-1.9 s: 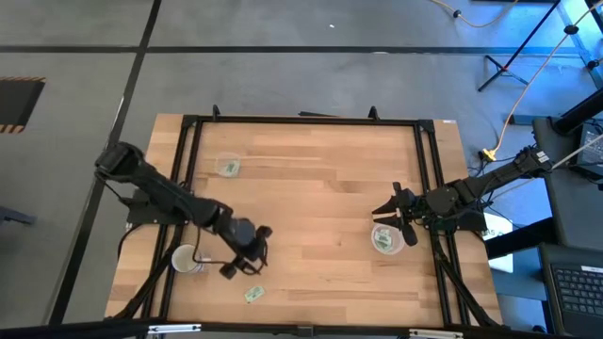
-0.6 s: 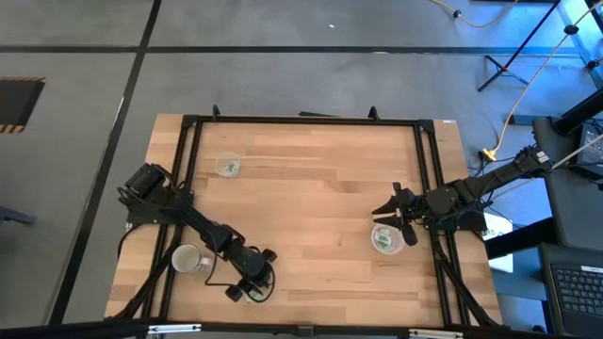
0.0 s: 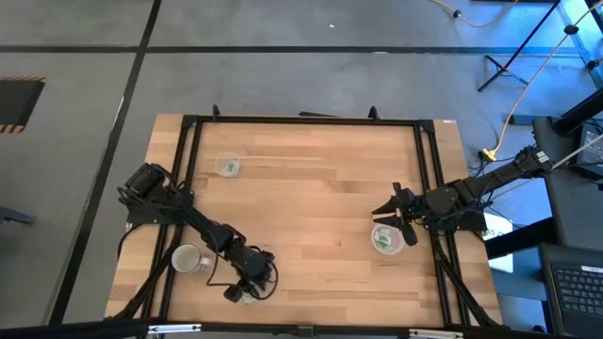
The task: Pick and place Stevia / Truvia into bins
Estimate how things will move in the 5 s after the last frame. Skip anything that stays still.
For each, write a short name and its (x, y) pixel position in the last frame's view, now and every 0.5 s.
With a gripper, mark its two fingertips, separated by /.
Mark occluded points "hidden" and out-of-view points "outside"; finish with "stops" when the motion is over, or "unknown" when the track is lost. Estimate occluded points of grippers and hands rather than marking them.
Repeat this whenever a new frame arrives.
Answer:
green and white sweetener packet: (254, 294) (254, 294) (254, 294) (253, 288) (255, 242) hidden hidden hidden hidden (230, 167) (230, 167)
robot's left gripper: (260, 291)/(256, 296) (261, 287)/(257, 291) (261, 287)/(259, 289) (259, 288)/(259, 288) (265, 248)/(265, 248) (233, 163)/(233, 163) (222, 154)/(222, 154) (223, 154)/(223, 154) (229, 155)/(230, 156) (240, 140)/(243, 143) (233, 140)/(235, 144)
robot's right gripper: (373, 221)/(372, 214) (373, 221)/(372, 214) (373, 221)/(372, 214) (373, 221)/(372, 214) (373, 221)/(372, 214) (374, 221)/(372, 214) (374, 221)/(372, 214) (374, 221)/(373, 214) (374, 221)/(373, 214) (373, 218)/(371, 211) (375, 190)/(374, 183)

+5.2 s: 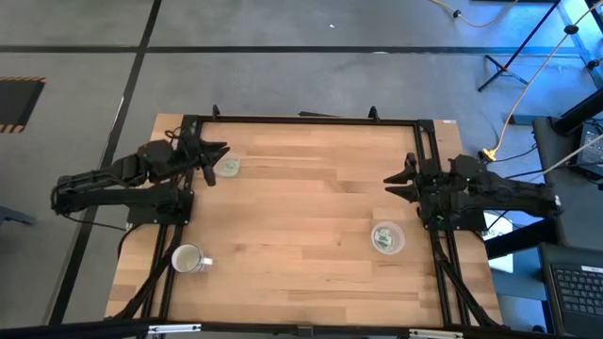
robot's left gripper: (227, 143)/(229, 147) (220, 150)/(222, 153) (229, 157)/(231, 160) stops
robot's right gripper: (383, 190)/(382, 182) (398, 188)/(396, 180) (386, 191)/(385, 183) (382, 193)/(381, 186) stops

